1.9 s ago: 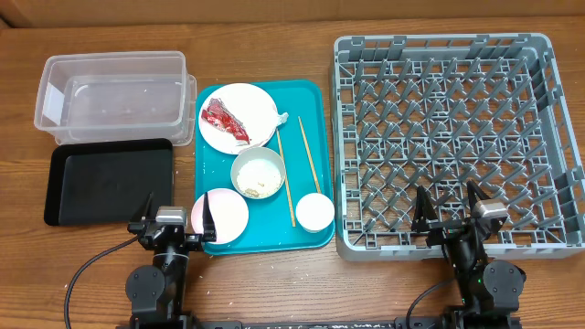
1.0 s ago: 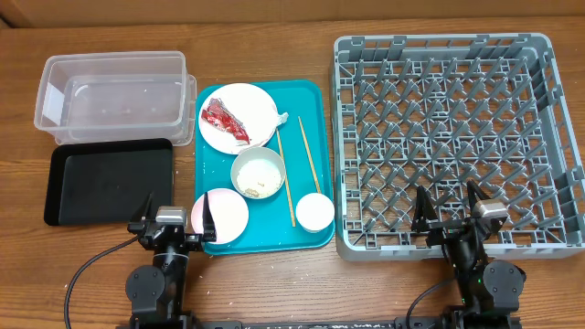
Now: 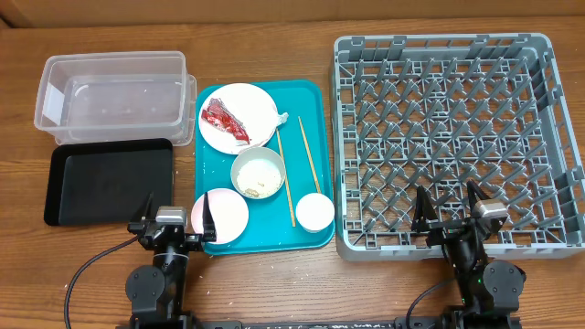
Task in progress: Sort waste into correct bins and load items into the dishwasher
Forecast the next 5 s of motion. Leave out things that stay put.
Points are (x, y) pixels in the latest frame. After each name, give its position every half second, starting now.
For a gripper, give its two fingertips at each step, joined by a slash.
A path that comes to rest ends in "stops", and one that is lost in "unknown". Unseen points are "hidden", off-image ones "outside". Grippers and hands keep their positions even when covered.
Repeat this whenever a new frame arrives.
red wrapper: (225, 121) (225, 121) (225, 121) (225, 121) (225, 121) (225, 121) (226, 121) (231, 123) (227, 110) (166, 85) (127, 112)
crumpled white napkin: (254, 115) (254, 115) (254, 115) (254, 115) (254, 115) (254, 115) (255, 116) (254, 119) (244, 104) (186, 73) (153, 104)
robot's left gripper: (154, 193)/(204, 194) (165, 189)/(215, 195) (156, 168)/(210, 179) (174, 111)/(224, 122) (220, 77)/(269, 91) (236, 97)/(268, 98) (228, 122)/(266, 111) (235, 128)/(254, 123) (244, 124)/(244, 124) (172, 73)/(172, 73) (113, 113)/(147, 95)

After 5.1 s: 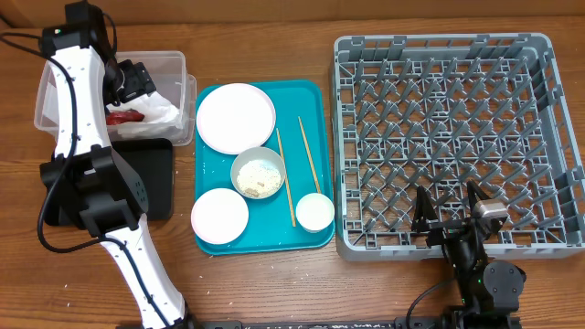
grey bowl: (258, 173) (258, 173) (258, 173) (258, 173) (258, 173) (257, 170) (242, 164) (174, 162) (135, 176) (125, 175) (125, 160)
white rice: (259, 177) (259, 177) (259, 177) (259, 177) (258, 177) (257, 176) (242, 170) (174, 169) (133, 186) (123, 197) (128, 197)
robot's left gripper: (112, 113)/(149, 95) (109, 98)/(149, 79) (231, 125)/(272, 127) (270, 159)/(303, 166) (270, 171)/(294, 179) (279, 182)/(280, 182) (277, 165)/(277, 165) (206, 145)/(206, 145) (149, 164)/(149, 164) (125, 164)/(125, 164) (118, 150)/(118, 150)

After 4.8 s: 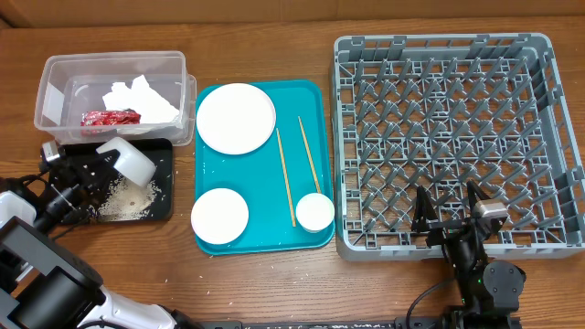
grey bowl: (127, 162) (121, 158) (150, 144) (194, 135) (239, 158) (245, 172) stops
robot's left gripper: (120, 153)/(120, 153) (109, 147)/(109, 147) (107, 145)/(107, 145) (210, 111)/(210, 111) (264, 165)/(264, 165) (256, 178)/(273, 182) (283, 165)/(305, 178) (294, 185)/(312, 201) (293, 194)/(311, 210) (290, 200)/(308, 216) (305, 196)/(305, 197)

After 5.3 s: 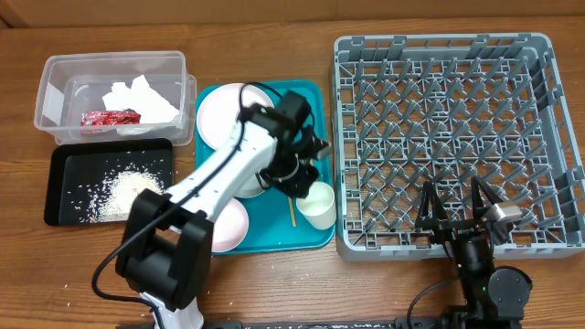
white cup: (316, 205) (310, 175) (303, 146) (297, 117) (312, 113) (329, 111) (349, 134) (370, 189) (375, 209) (371, 211) (370, 213)
robot's left gripper: (304, 195)/(304, 195) (288, 142)/(288, 142) (284, 127)/(284, 127) (280, 114)/(280, 114) (281, 112)/(281, 112) (267, 110)/(270, 107) (178, 80)/(189, 78) (89, 96)/(109, 87) (86, 175)/(113, 163) (81, 183)/(138, 157) (85, 181)/(140, 156)
robot's right gripper: (427, 182)/(473, 175) (422, 154)/(462, 152) (363, 103)/(373, 89) (314, 130)/(318, 112) (303, 128)/(306, 110) (318, 119)/(323, 107) (357, 137)/(375, 142) (374, 204)/(403, 209) (369, 213)/(398, 217) (356, 210)/(399, 217) (348, 185)/(394, 192)

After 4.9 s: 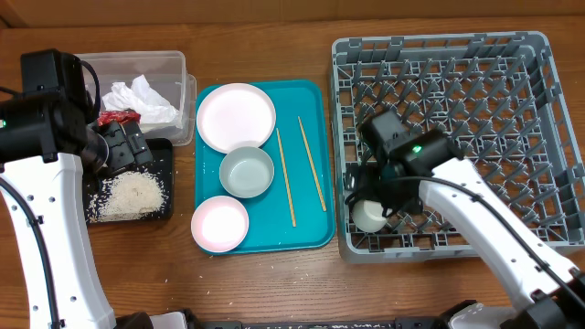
grey bowl: (247, 172) (247, 172) (247, 172) (248, 168) (305, 117) (377, 53) (411, 23) (389, 43) (367, 63) (361, 66) (360, 66)
robot's right gripper: (351, 196)/(396, 203) (305, 130)/(345, 131) (270, 158)/(290, 158) (274, 169)/(275, 169) (295, 136)/(295, 136) (412, 42)/(413, 42) (415, 28)/(415, 28) (400, 43)/(401, 43) (356, 61)/(386, 47) (292, 90)/(332, 70) (244, 170)/(278, 159)

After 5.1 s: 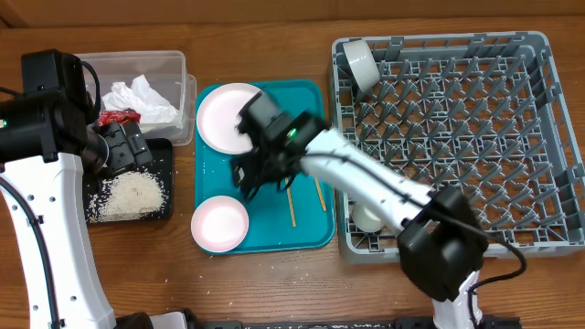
small pink bowl: (219, 224) (224, 219) (231, 203) (267, 172) (345, 123) (406, 87) (395, 103) (376, 117) (366, 135) (365, 138) (365, 140)
robot's right gripper: (237, 185)/(269, 172) (247, 205)/(256, 201) (253, 206)/(253, 206) (310, 126)/(310, 126) (435, 78)/(435, 78) (424, 99)/(424, 99) (405, 103)/(405, 103) (379, 132)/(391, 125) (333, 111)/(371, 99) (258, 94)/(294, 92) (263, 121)/(286, 120)

